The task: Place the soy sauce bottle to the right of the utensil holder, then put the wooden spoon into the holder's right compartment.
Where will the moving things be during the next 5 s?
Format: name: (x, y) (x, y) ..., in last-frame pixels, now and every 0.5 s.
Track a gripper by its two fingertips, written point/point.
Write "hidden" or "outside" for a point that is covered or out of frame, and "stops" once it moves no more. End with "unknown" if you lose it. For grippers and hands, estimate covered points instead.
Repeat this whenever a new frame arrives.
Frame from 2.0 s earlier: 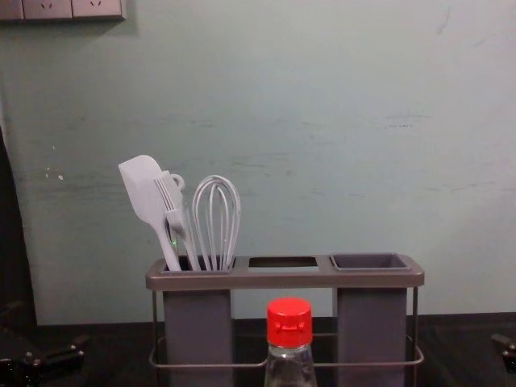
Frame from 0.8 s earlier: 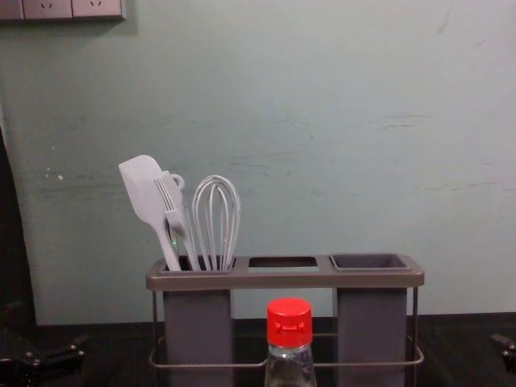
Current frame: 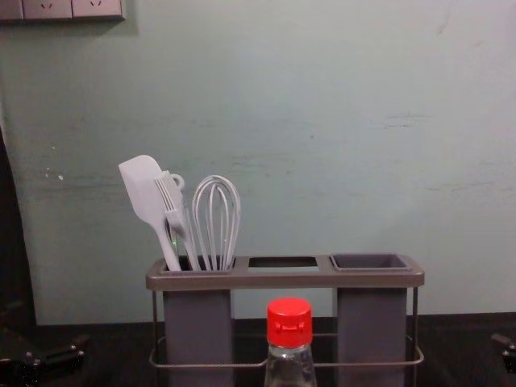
right gripper: (493, 341)/(514, 305) (500, 333)/(514, 298) outside outside (408, 377)/(437, 320) (331, 385)/(367, 332) (280, 379)/(321, 316) (254, 361)/(295, 304) (250, 355)/(288, 300) (259, 341)/(282, 307) (263, 334)/(282, 306)

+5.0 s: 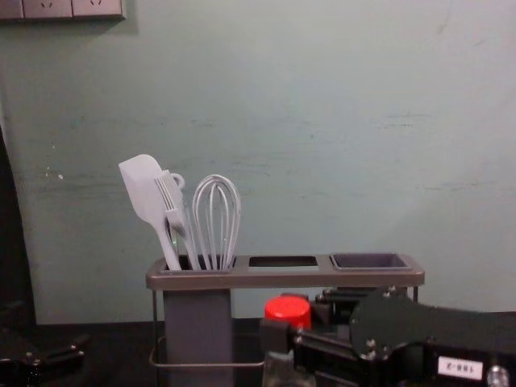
soy sauce bottle with red cap: (289, 353) (339, 322) (500, 310) hidden (500, 314) (479, 312) (462, 317) (451, 318) (451, 323) stops
right gripper: (263, 334)/(282, 306) (313, 258)/(336, 237) (499, 226)/(514, 211) outside (491, 232)/(510, 221) (459, 237)/(480, 227) (440, 246)/(460, 236) (429, 249)/(449, 240) (423, 251)/(452, 238) (417, 253)/(462, 235) (433, 229)/(485, 210)

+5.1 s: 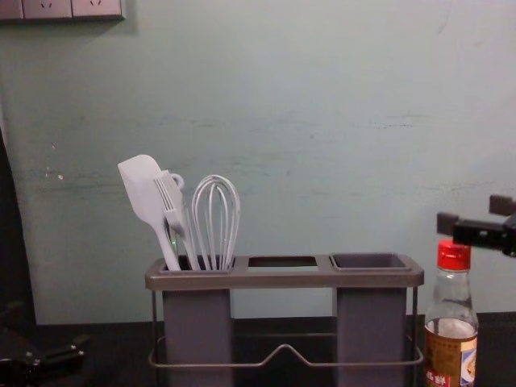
right gripper: (438, 223)/(490, 204) (443, 172)/(490, 151) (402, 213)/(442, 178) (347, 377)/(397, 335) (327, 385)/(375, 385) outside outside outside outside outside outside

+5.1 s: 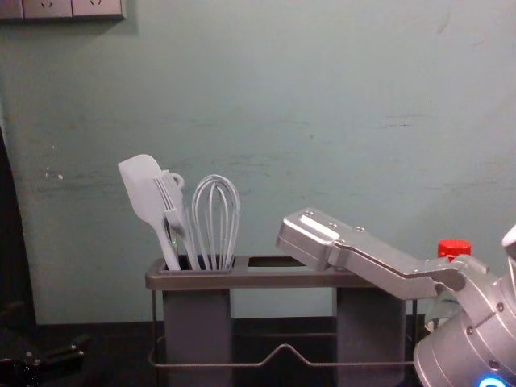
wooden spoon: hidden hidden hidden hidden hidden (305, 370) (330, 314) (331, 232) (330, 151) (329, 128) (335, 145)
right gripper: outside outside outside outside outside (283, 376)/(307, 365) (279, 307)/(308, 263) (275, 197)/(307, 161) (281, 104)/(311, 81) (287, 83)/(314, 67) (294, 102)/(319, 86)

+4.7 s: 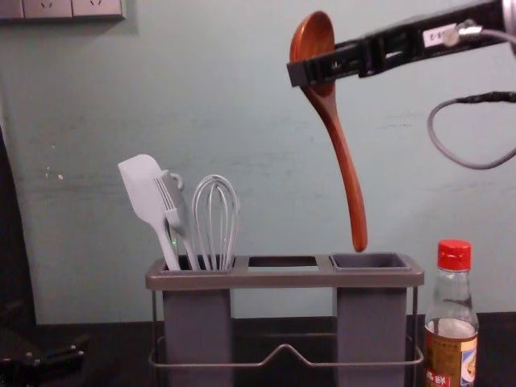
wooden spoon: (329, 119) (339, 163) (344, 198) (345, 230) (347, 261) (347, 267) stops
right gripper: (289, 75)/(314, 61) (296, 120)/(321, 103) (313, 145)/(342, 125) (337, 156)/(372, 134) (361, 168)/(403, 143) (357, 197)/(400, 171) (348, 230)/(390, 204) (344, 238)/(392, 208) (369, 225)/(427, 190) (401, 208)/(468, 169) (435, 218)/(511, 180)

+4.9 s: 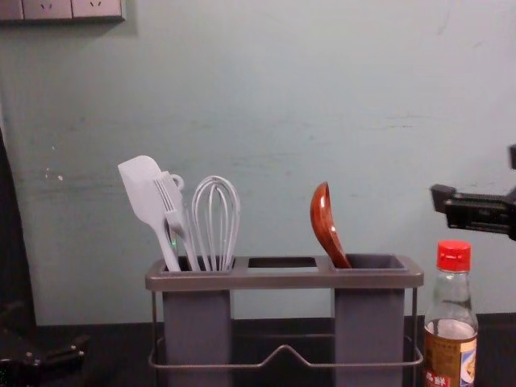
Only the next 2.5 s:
right gripper: (432, 198)/(510, 157) (447, 302)/(514, 270) (452, 318)/(514, 286) stops

